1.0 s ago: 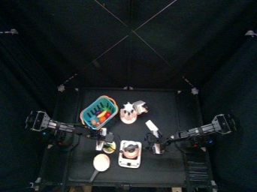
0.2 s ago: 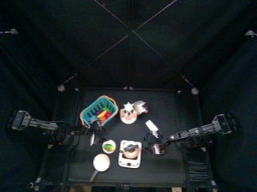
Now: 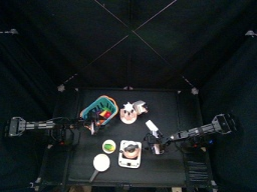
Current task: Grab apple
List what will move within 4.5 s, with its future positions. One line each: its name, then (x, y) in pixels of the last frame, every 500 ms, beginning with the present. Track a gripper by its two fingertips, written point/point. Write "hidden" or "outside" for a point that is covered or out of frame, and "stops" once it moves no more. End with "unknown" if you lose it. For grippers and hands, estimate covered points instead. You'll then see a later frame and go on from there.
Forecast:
robot's left gripper: (107, 118)/(109, 126) (104, 108)/(107, 115) (108, 111)/(110, 118) (110, 111)/(113, 118) (107, 113)/(109, 120) (108, 112)/(109, 120) (105, 111)/(106, 119) (108, 109)/(108, 118) (109, 111)/(110, 119) (111, 110)/(113, 118)

